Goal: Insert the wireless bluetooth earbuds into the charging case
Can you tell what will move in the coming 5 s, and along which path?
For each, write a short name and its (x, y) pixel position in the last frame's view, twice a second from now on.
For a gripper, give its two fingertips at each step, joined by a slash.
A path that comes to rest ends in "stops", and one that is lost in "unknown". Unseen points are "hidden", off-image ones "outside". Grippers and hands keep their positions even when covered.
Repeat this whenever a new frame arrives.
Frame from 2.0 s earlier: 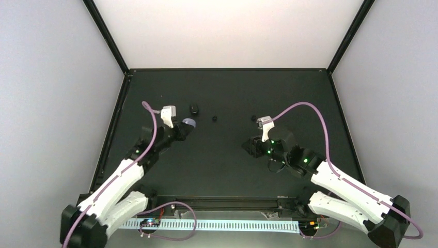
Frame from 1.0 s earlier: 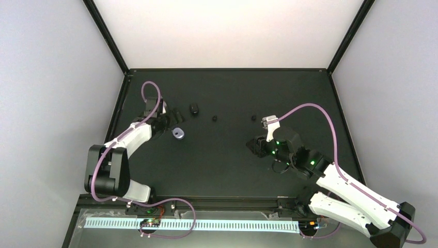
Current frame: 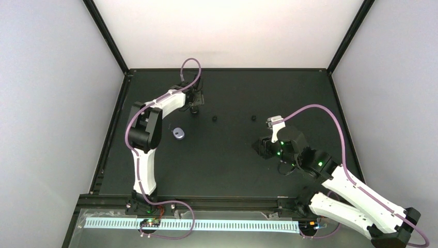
black charging case: (194, 110) (194, 110) (198, 135) (218, 152) (222, 156) (222, 156) (222, 156) (222, 156) (222, 156) hidden hidden
left gripper: (190, 106)/(201, 105) (190, 109)/(199, 108) (194, 135)/(203, 135) (214, 151)/(223, 151) (218, 145)/(220, 153) (189, 144)/(189, 154) (183, 147)/(182, 159) (184, 149)/(182, 160) (188, 149)/(186, 160) (207, 146)/(206, 156) (223, 143)/(223, 152)
right gripper: (253, 147)/(255, 144) (255, 147)/(257, 144) (255, 149)/(257, 145) (251, 151)/(253, 148) (245, 155)/(246, 150) (223, 158)/(221, 150) (224, 160)/(218, 153) (225, 161)/(218, 154) (226, 160)/(219, 154) (231, 155)/(227, 148) (234, 151)/(232, 143)

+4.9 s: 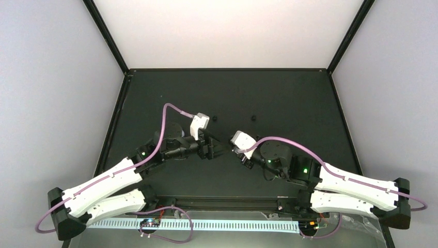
black charging case: hidden hidden hidden hidden hidden (205, 144) (208, 150) (207, 155) stops
left gripper: (222, 143)/(222, 152) (226, 144)/(226, 151) (218, 134)/(222, 147) (223, 135)/(225, 146) (225, 136)/(226, 145) (214, 139)/(215, 147) (207, 147)/(208, 156) (206, 151)/(207, 161) stops
right gripper: (235, 151)/(233, 143) (229, 151)/(228, 143) (228, 150)/(227, 143) (226, 147)/(225, 140) (224, 146)/(224, 137) (222, 153)/(224, 136) (210, 164)/(214, 144) (208, 162)/(210, 150) stops

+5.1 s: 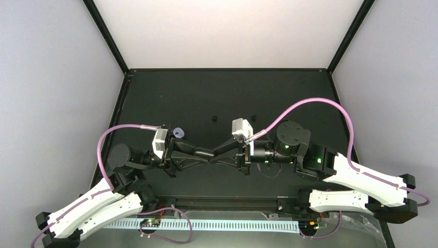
black charging case: (204, 153) (204, 153) (205, 153) (206, 150) (205, 151) (202, 148) (197, 149) stops
left gripper: (204, 149)/(206, 160) (205, 150)/(207, 160) (205, 150)/(208, 160) (206, 149)/(209, 158) (205, 150)/(208, 159) (202, 148)/(204, 157) (197, 148)/(201, 157) stops
right gripper: (209, 160)/(211, 151) (207, 158)/(210, 145) (206, 155)/(209, 138) (207, 149)/(213, 132) (211, 146)/(216, 129) (213, 139)/(220, 124) (240, 122)/(242, 114) (252, 116)/(252, 109) (253, 116)/(248, 111) (255, 119)/(249, 115) (256, 120)/(250, 118)

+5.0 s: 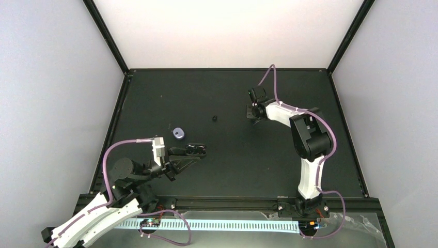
black charging case: (196, 150) (196, 152) (195, 153) (195, 153) (195, 153) (196, 153) (196, 153) (197, 153) (207, 155) (217, 159) (216, 163)
black earbud: (253, 120) hidden hidden hidden hidden hidden hidden hidden (240, 147) hidden hidden
left gripper: (196, 150)/(199, 159) (196, 152)/(200, 160) (195, 153)/(199, 161) (195, 153)/(199, 161) (195, 153)/(199, 161) (196, 153)/(200, 162) (196, 153)/(200, 162) (197, 153)/(201, 162) (206, 154)/(209, 163) (215, 158)/(216, 167) (214, 161)/(215, 171)
right gripper: (256, 120)/(250, 119) (250, 139)/(244, 137) (236, 159)/(232, 157) (231, 164)/(226, 161) (227, 166)/(223, 164) (228, 165)/(224, 162) (231, 162)/(227, 159) (234, 159)/(230, 156) (238, 149)/(236, 146) (222, 162)/(220, 159) (218, 165)/(216, 162)

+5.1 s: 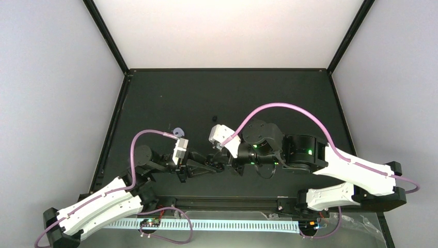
black charging case: (216, 163) (215, 164) (214, 164) (214, 165) (214, 165) (211, 166) (204, 167) (198, 168) stops
left gripper: (214, 162)/(214, 171) (213, 163)/(214, 172) (212, 163)/(214, 173) (212, 163)/(214, 173) (211, 164)/(214, 173) (209, 164)/(211, 174) (203, 166)/(205, 175) (197, 167)/(200, 176) stops
right gripper: (218, 165)/(216, 162) (218, 166)/(215, 163) (218, 166)/(215, 163) (217, 167)/(214, 163) (212, 167)/(212, 157) (219, 141)/(220, 132) (220, 115)/(218, 111) (211, 112)/(208, 109) (216, 116)/(210, 113) (219, 120)/(213, 118) (225, 129)/(220, 127)

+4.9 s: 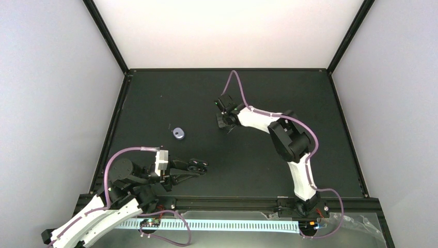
black earbud: hidden (221, 127) (221, 127) hidden hidden hidden (234, 134) (233, 134) (232, 134) (232, 135) (238, 130)
right gripper: (224, 128)/(219, 127) (230, 132)/(224, 130) (222, 126)/(215, 123) (227, 130)/(221, 128) (232, 133)/(226, 132) (236, 134)/(230, 132) (237, 134)/(232, 131) (236, 135)/(231, 133) (235, 135)/(230, 133) (234, 135)/(230, 133) (239, 132)/(238, 128)

